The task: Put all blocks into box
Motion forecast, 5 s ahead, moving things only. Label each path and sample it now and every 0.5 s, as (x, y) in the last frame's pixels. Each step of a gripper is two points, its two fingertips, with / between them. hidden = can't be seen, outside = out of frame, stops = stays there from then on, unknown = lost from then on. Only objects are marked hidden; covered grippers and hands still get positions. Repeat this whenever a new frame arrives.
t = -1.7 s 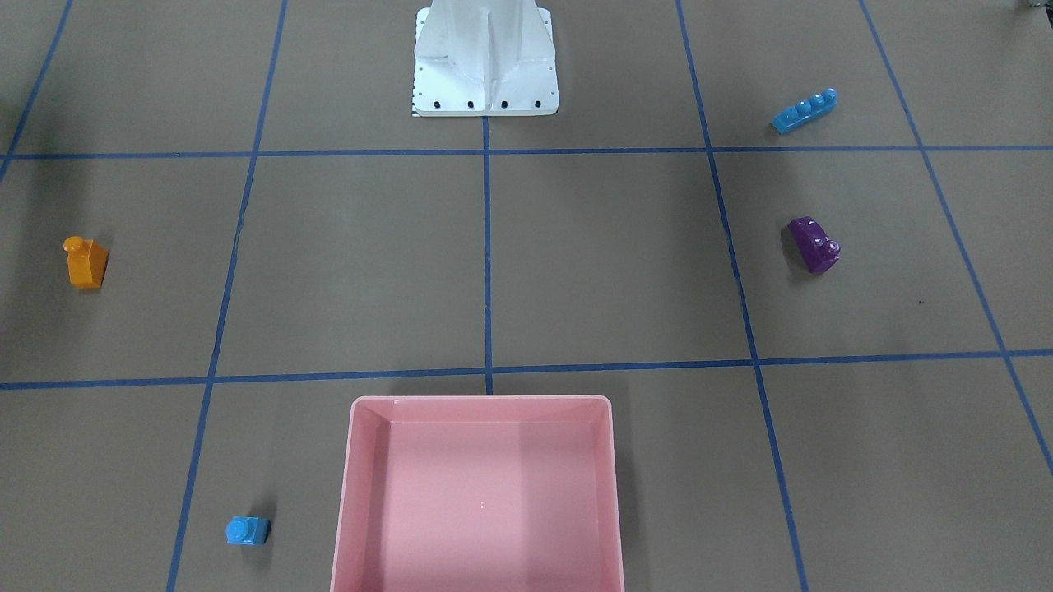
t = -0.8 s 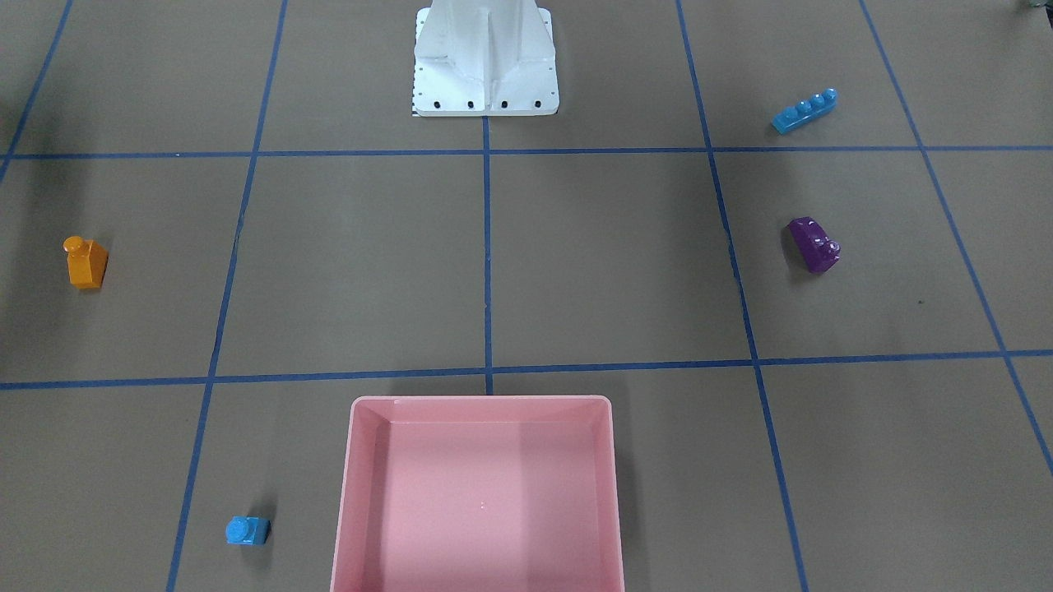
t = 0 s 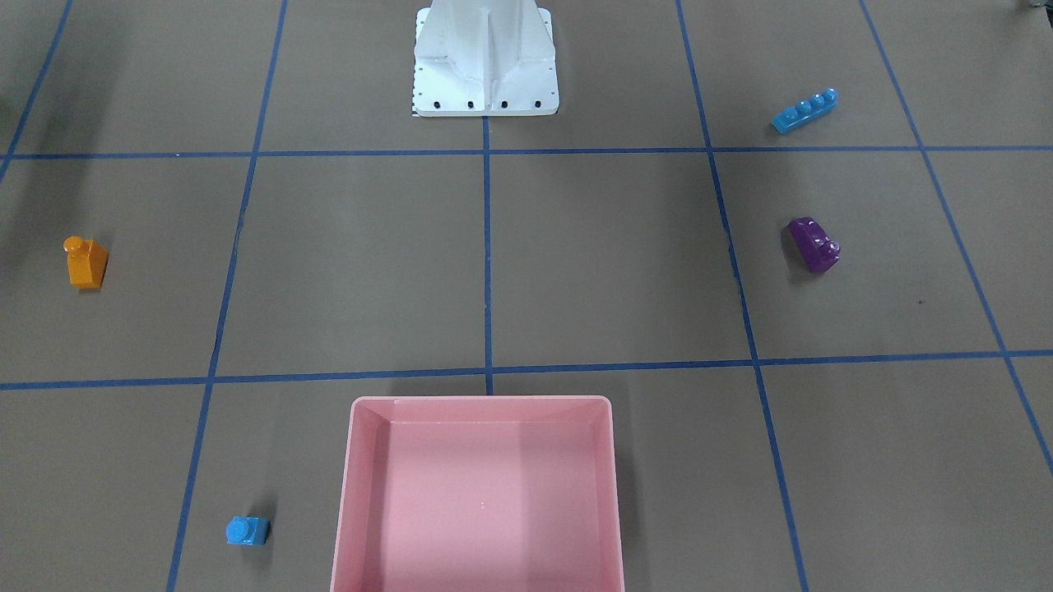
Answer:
green block: hidden hidden hidden hidden hidden hidden hidden hidden (2, 130) (59, 202) (119, 279)
robot's left gripper: outside outside outside outside outside outside outside outside outside/(1023, 160) (964, 189)/(904, 169) (889, 163)/(837, 137)
robot's right gripper: outside outside outside outside outside outside outside outside outside outside (72, 298)/(46, 297)

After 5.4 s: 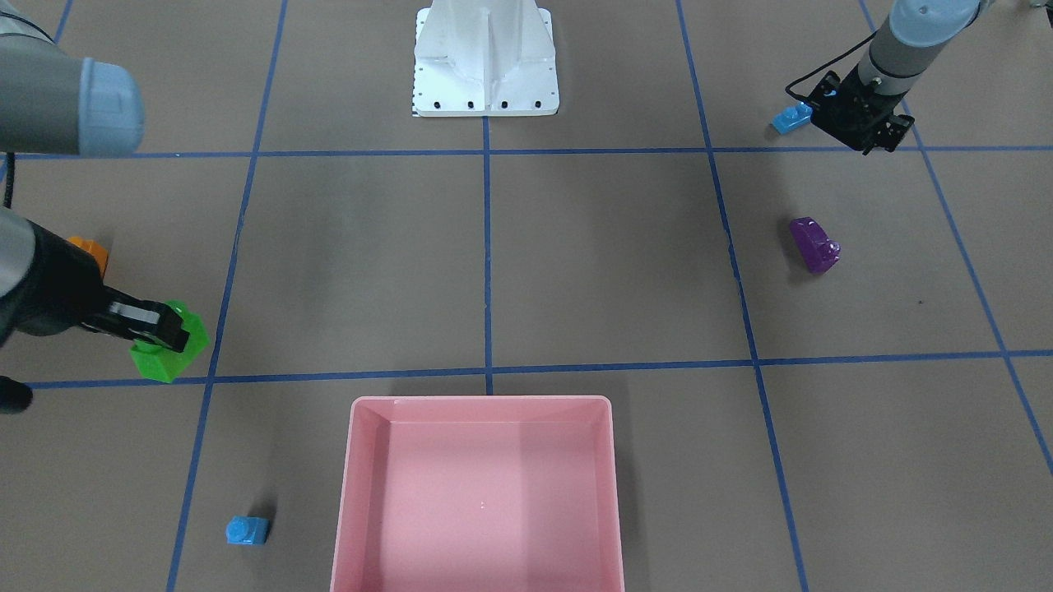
green block: (169, 342) (281, 391) (392, 441) (448, 464) stops
long blue block: (805, 112) (805, 112) (805, 112) (804, 112) (803, 113) (801, 113) (794, 112) (790, 124) (778, 165) (723, 229) (625, 317)
robot's left gripper: (859, 142)/(816, 113) (851, 121)/(812, 89) (837, 113)/(802, 81) (832, 125)/(799, 93) (830, 131)/(797, 100) (825, 126)/(798, 102) (812, 116)/(799, 105) (788, 123)/(773, 112) (794, 173)/(775, 164) (715, 246)/(692, 241) (620, 323)/(593, 322)
robot's right gripper: (226, 367)/(198, 360) (383, 449)/(358, 439) (437, 454)/(409, 442) (463, 449)/(394, 423) (410, 439)/(343, 411) (370, 434)/(306, 406) (357, 436)/(294, 407) (262, 419)/(202, 396) (151, 351)/(95, 337) (93, 279)/(37, 270) (118, 258)/(58, 254)

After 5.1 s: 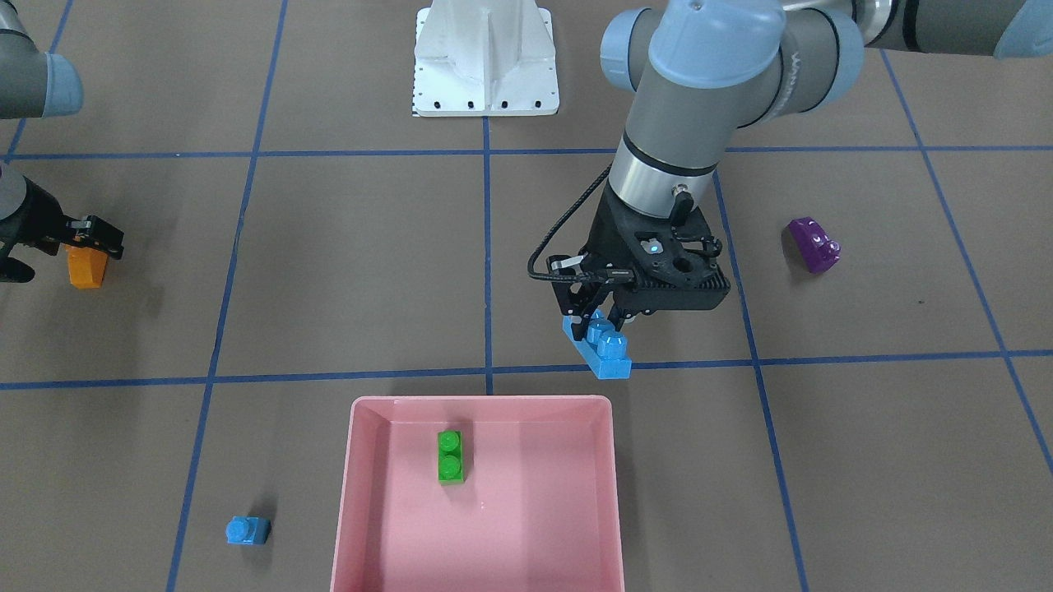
long blue block: (596, 342) (563, 394) (547, 452) (534, 511) (522, 522) stops
orange block: (86, 263) (86, 263) (92, 259) (100, 254) (163, 316) (250, 375) (342, 432) (402, 471) stops
robot's left gripper: (607, 335)/(579, 335) (576, 376)/(547, 377) (558, 469)/(527, 473) (562, 481)/(510, 487) (634, 426)/(551, 429) (781, 371)/(707, 366) (892, 299)/(827, 297) (901, 254)/(846, 263) (874, 239)/(822, 251) (845, 232)/(795, 241) (822, 237)/(802, 240)
robot's right gripper: (118, 256)/(58, 253) (114, 260)/(54, 259) (109, 262)/(74, 261) (117, 252)/(96, 252) (174, 305)/(149, 305) (312, 413)/(285, 409) (397, 460)/(371, 456) (430, 457)/(367, 450) (371, 497)/(297, 483) (253, 522)/(180, 508) (225, 519)/(155, 504)

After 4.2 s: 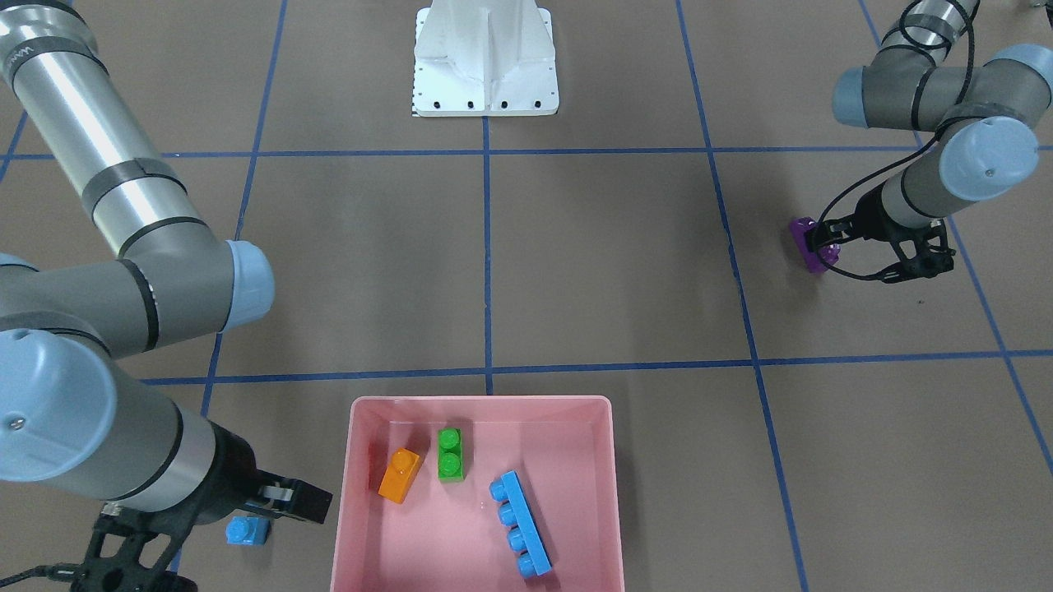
purple block: (813, 243) (804, 247) (794, 250) (785, 253) (749, 270) (711, 288) (669, 328) (624, 397) (579, 465) (571, 493) (576, 497)
small blue block: (247, 531) (247, 531) (247, 531) (247, 531) (247, 531) (247, 531) (252, 538) (264, 554) (276, 570) (376, 516) (455, 526)
robot's left gripper: (862, 236)/(810, 247) (840, 233)/(794, 241) (819, 237)/(800, 240) (791, 242)/(771, 244) (753, 253)/(730, 256) (699, 277)/(675, 282) (634, 336)/(607, 343) (601, 422)/(574, 430) (591, 459)/(552, 469) (613, 425)/(533, 442) (742, 354)/(668, 362)
robot's right gripper: (325, 511)/(250, 497) (235, 523)/(163, 508) (225, 517)/(156, 502) (246, 510)/(178, 498) (264, 512)/(197, 503) (282, 528)/(217, 522) (269, 530)/(236, 527) (255, 570)/(227, 568) (299, 577)/(268, 572) (413, 501)/(386, 496) (493, 436)/(432, 427)

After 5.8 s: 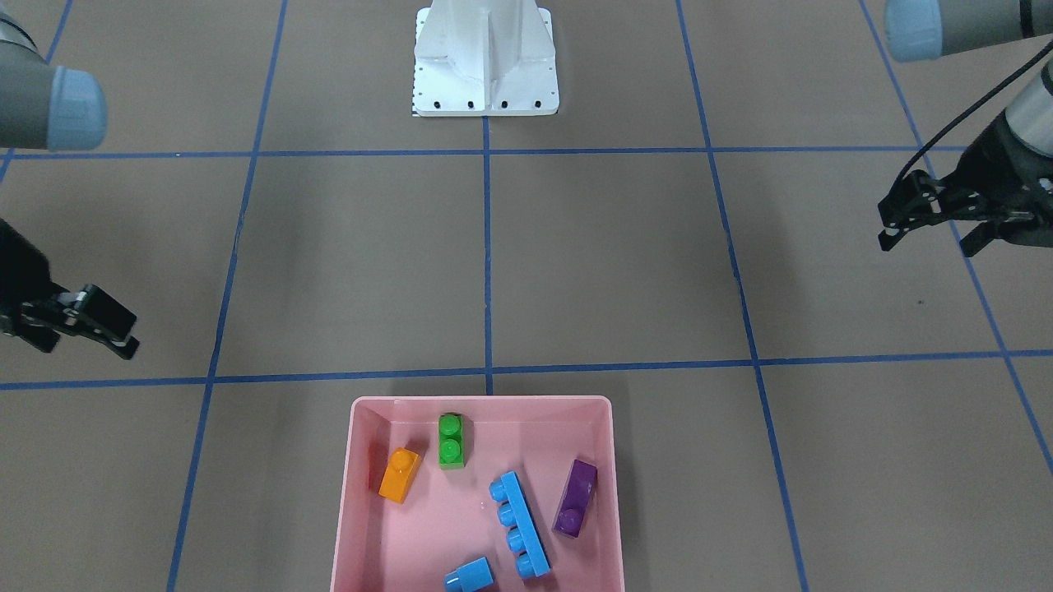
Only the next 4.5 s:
robot's left gripper: (961, 252)/(884, 245) outside/(997, 207) outside outside outside outside outside stops
robot's right gripper: (140, 357)/(65, 351) outside outside outside outside outside outside outside stops

